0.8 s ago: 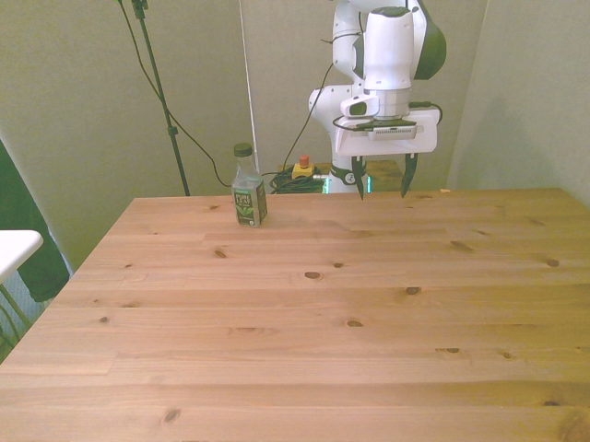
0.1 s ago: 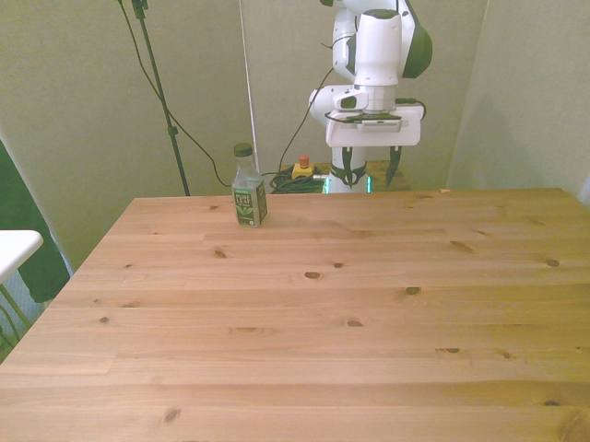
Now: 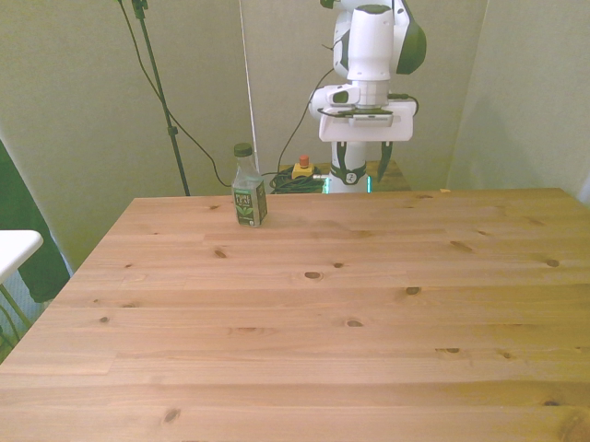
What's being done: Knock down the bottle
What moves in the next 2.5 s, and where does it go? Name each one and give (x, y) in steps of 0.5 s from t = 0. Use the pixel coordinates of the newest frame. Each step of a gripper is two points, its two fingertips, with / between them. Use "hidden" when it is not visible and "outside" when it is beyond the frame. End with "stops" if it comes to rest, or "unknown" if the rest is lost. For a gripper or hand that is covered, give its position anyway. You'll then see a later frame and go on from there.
clear tea bottle with green cap: (248, 189) (248, 189) (248, 189) (245, 190) (228, 203) (209, 218)
robot gripper: (344, 181)/(379, 181) (296, 162)/(313, 163) (275, 157)/(283, 158) (255, 159)/(258, 159) (226, 176)/(229, 176) (197, 191)/(201, 191)

